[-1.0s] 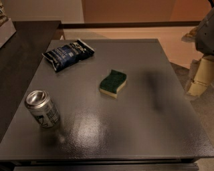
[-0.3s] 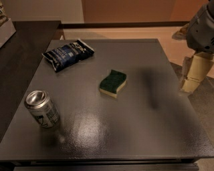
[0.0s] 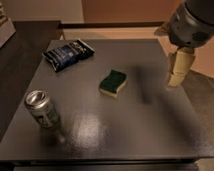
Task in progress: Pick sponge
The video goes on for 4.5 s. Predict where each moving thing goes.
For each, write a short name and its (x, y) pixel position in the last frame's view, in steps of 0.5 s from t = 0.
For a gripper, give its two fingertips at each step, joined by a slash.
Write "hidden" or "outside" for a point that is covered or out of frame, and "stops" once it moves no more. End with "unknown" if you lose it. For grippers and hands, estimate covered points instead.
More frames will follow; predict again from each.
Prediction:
green and yellow sponge: (113, 83) (113, 83) (113, 83) (113, 83) (113, 83) (113, 84) (114, 84) (114, 83) (115, 79) (118, 64)
robot gripper: (154, 34)/(169, 89) (129, 33)/(151, 85) (108, 39)/(139, 84) (102, 48)/(135, 88) (99, 57)/(134, 93) (101, 66)/(129, 94) (103, 74)/(124, 95) (105, 79)/(121, 94) (107, 74)/(121, 88) (110, 58)/(124, 72)

